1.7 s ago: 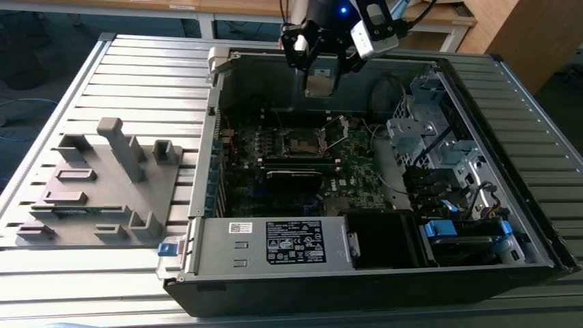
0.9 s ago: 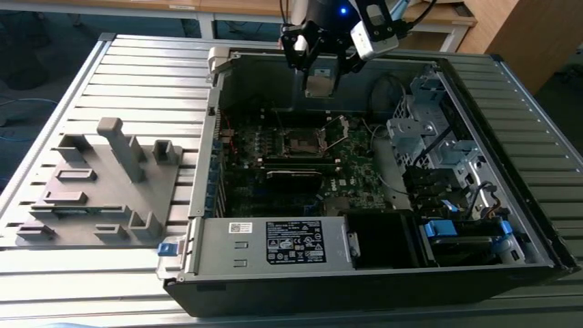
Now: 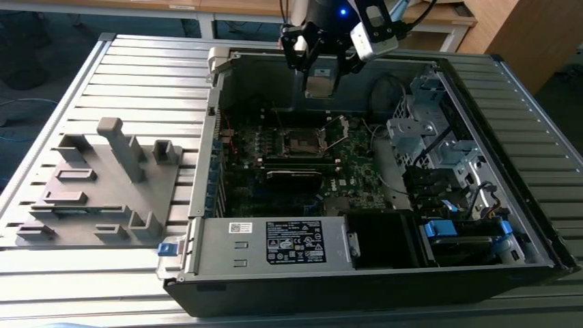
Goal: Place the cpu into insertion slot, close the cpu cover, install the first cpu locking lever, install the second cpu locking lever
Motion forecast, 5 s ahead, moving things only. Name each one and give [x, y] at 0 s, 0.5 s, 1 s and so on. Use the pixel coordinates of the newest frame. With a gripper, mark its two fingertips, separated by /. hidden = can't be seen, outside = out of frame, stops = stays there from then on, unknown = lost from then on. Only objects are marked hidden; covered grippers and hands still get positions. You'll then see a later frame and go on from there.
square silver CPU: [320, 87] [319, 89] [319, 92] [318, 95] [318, 98] [317, 100] [317, 101] stops
gripper: [331, 92]/[306, 91] [331, 92]/[306, 92] [330, 94]/[306, 94] [330, 98]/[305, 97] [329, 101]/[305, 100] [329, 103]/[305, 103] stops

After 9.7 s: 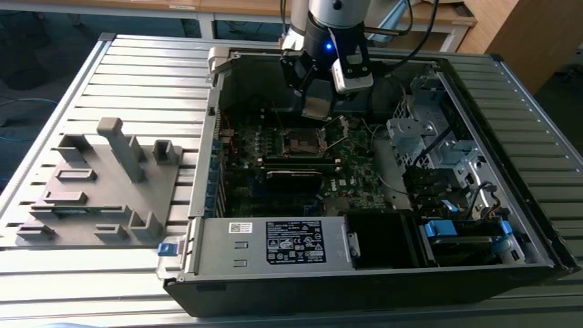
gripper: [329, 113]/[306, 108] [329, 113]/[306, 109] [329, 114]/[306, 109] [329, 114]/[306, 109] [329, 117]/[306, 112] [329, 118]/[306, 113] [329, 118]/[306, 114] [329, 119]/[306, 114] [329, 121]/[307, 114] stops

